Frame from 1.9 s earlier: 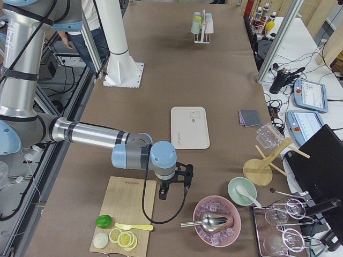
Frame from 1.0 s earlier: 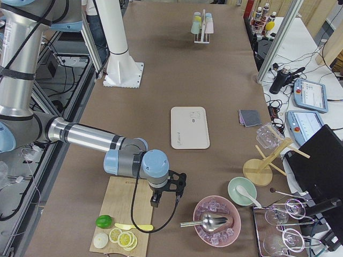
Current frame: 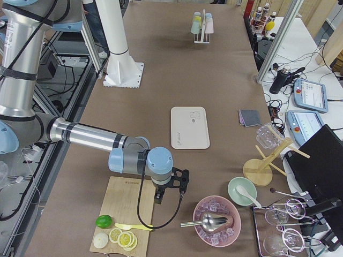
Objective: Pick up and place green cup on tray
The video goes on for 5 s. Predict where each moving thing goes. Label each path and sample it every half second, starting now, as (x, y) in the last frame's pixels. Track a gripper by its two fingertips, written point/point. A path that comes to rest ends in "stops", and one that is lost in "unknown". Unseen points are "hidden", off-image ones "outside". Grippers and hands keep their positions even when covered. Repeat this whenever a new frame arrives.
robot's left gripper: outside outside outside outside outside outside outside/(191, 4) (192, 3)/(187, 9) (191, 7)/(186, 12) (188, 7)/(181, 13) (188, 11)/(179, 17)
robot's right gripper: (165, 179)/(161, 198) (166, 178)/(162, 198) (170, 172)/(166, 191) (175, 158)/(172, 175) (181, 146)/(180, 161) (192, 144)/(193, 158) (195, 144)/(196, 156) (195, 145)/(196, 154) (196, 145)/(197, 153) (196, 148)/(196, 149) (198, 141)/(198, 141)

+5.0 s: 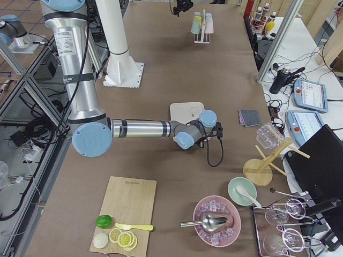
cream rectangular tray: (190, 122) (190, 103) (191, 83) (190, 74) (189, 76) stops
robot's left gripper: (188, 11)/(179, 17) (192, 16)/(183, 21) (190, 19)/(182, 23) (188, 21)/(182, 21) (190, 21)/(184, 19) (190, 26)/(185, 22) (191, 27)/(187, 23) (193, 29)/(189, 24) (195, 28)/(191, 23) (199, 28)/(195, 23) (201, 28)/(196, 23)
robot's right gripper: (198, 141)/(198, 142) (204, 117)/(204, 117) (199, 92)/(199, 93) (196, 86)/(196, 86) (194, 87)/(194, 88) (193, 91)/(193, 91) (196, 91)/(196, 96) (205, 96)/(208, 107) (213, 113)/(220, 125) (209, 136)/(218, 150) (199, 154)/(204, 171)

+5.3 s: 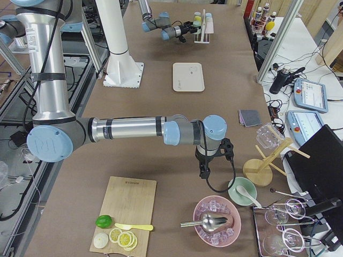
green cup: (196, 27) (196, 27) (196, 27) (196, 27) (196, 27) (196, 27) (197, 26) (197, 24) (197, 21) (196, 17) (195, 15)
robot's left gripper: (201, 27)/(196, 23) (201, 27)/(196, 23) (201, 28)/(197, 23) (201, 28)/(197, 23) (202, 27)/(198, 23) (202, 26)/(199, 23) (202, 25)/(199, 22) (202, 24)/(198, 21) (202, 22)/(198, 19) (201, 18)/(197, 15) (200, 12)/(197, 10)
robot's right gripper: (198, 158)/(202, 176) (197, 166)/(199, 185) (196, 169)/(195, 188) stops

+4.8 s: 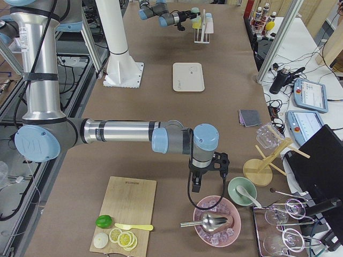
green cup: (196, 14) (194, 15) (192, 15) (189, 21) (186, 27) (185, 33) (185, 39) (185, 46) (186, 55) (187, 62) (188, 65)
robot's left gripper: (200, 14)/(197, 12) (199, 8)/(196, 8) (198, 9)/(194, 13) (196, 15)/(191, 22) (192, 26)/(187, 33) (191, 31)/(186, 39) (190, 42)/(184, 48) (190, 51)/(183, 56) (191, 64)/(184, 68) (192, 69)/(185, 72) (195, 71)/(189, 74)

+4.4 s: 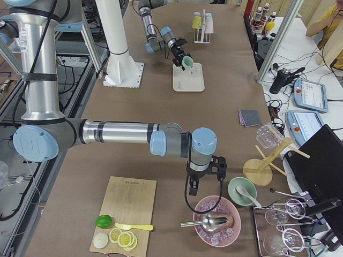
green cup: (187, 62) (188, 64) (189, 66) (189, 68) (187, 68) (188, 68) (188, 69) stops
robot's left gripper: (192, 68)/(185, 71) (195, 71)/(189, 73) (195, 73)/(188, 76) (192, 74)/(186, 77) (192, 74)/(185, 77) (193, 73)/(185, 77) (194, 72)/(184, 76) (194, 71)/(184, 76) (194, 67)/(185, 71) (193, 61)/(183, 65) (192, 49)/(182, 54)

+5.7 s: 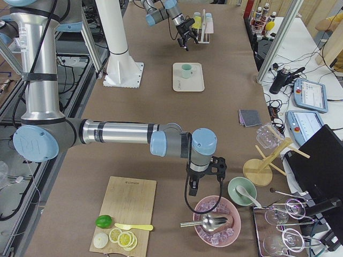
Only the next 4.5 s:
robot's left gripper: (197, 45)/(189, 52) (200, 41)/(192, 48) (210, 22)/(205, 29) (214, 5)/(212, 12) outside/(213, 4) outside outside outside stops

